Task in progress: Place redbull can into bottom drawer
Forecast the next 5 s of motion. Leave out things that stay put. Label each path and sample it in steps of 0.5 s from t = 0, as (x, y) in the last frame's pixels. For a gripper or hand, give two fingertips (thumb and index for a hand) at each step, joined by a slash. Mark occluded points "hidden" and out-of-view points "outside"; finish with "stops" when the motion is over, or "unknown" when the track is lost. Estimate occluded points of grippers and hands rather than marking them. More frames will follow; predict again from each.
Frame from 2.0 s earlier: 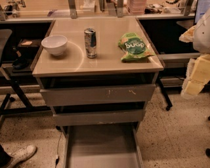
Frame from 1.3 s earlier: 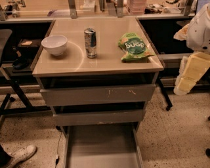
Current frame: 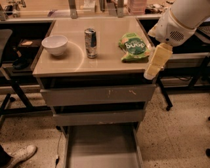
robot gripper with yellow fingers: (148, 77)/(149, 34) (139, 71)/(143, 38) (130, 63)/(136, 39) (128, 63)/(135, 39) (119, 63)/(125, 38) (112, 62)/(118, 38) (105, 62)/(111, 37) (104, 62)/(111, 38) (99, 59)/(106, 36) (96, 57)/(103, 35) (91, 56)/(97, 35)

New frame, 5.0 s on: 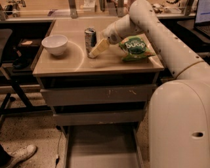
silver and blue Red Bull can: (91, 43) (91, 43) (91, 43) (90, 43) (91, 43) (102, 41) (112, 43) (109, 54) (110, 55) (111, 60) (114, 69)
robot gripper with yellow fingers: (91, 56)/(97, 35) (87, 54)/(92, 34) (85, 53)/(91, 34) (85, 49)/(89, 38) (87, 48)/(90, 39) (97, 47)/(100, 38) (106, 50)/(110, 40) (103, 60)/(107, 50) (105, 62)/(108, 52) (105, 67)/(108, 57) (108, 76)/(111, 67)

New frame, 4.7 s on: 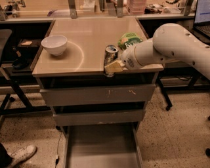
silver and blue Red Bull can: (111, 61) (116, 74) (119, 88) (119, 89) (119, 102) (120, 118) (118, 126) (116, 133) (112, 142) (109, 148) (106, 149)
robot gripper with yellow fingers: (105, 69)/(108, 58) (109, 80)/(112, 71) (112, 95)/(115, 86) (112, 95)/(114, 87) (112, 108)/(115, 101) (112, 123)/(114, 117) (111, 130)/(113, 125) (109, 138)/(111, 134) (106, 145)/(108, 142) (103, 151)/(105, 149) (101, 152)/(103, 150)

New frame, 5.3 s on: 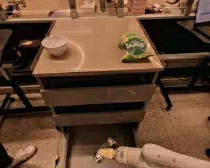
silver and blue Red Bull can: (105, 150) (101, 151) (100, 152) (100, 150) (99, 149) (100, 150) (100, 151) (100, 151) (100, 152) (99, 153) (98, 155)
robot gripper with yellow fingers: (99, 152)/(101, 151) (96, 153)/(98, 152) (95, 153)/(97, 153) (95, 151)/(97, 152) (95, 149)/(97, 152) (96, 150)/(97, 152) (96, 150)/(98, 154) (96, 151)/(98, 155) (96, 151)/(98, 156) (95, 152)/(97, 157) (94, 153)/(96, 158)
human hand: outside outside outside (1, 142)/(4, 138) (2, 144)/(7, 139) (4, 145)/(12, 139) (6, 147)/(14, 140) outside outside outside outside

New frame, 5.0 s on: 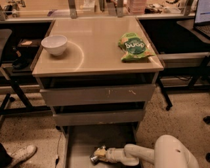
silver and blue Red Bull can: (98, 155) (98, 155) (95, 153) (91, 149) (87, 145) stops
robot gripper with yellow fingers: (94, 153)/(96, 158) (94, 153)/(96, 159) (94, 152)/(97, 159) (93, 150)/(98, 159) (92, 148)/(99, 160) (94, 145)/(102, 158) (95, 141)/(105, 157) (100, 131)/(112, 146) (103, 130)/(115, 146) (108, 132)/(118, 149) (113, 137)/(121, 155)

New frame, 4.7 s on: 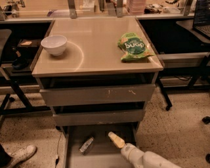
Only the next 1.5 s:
robot gripper with yellow fingers: (110, 133)/(119, 151) (115, 138)/(122, 157) (124, 138)/(129, 158) (135, 136)/(138, 157)

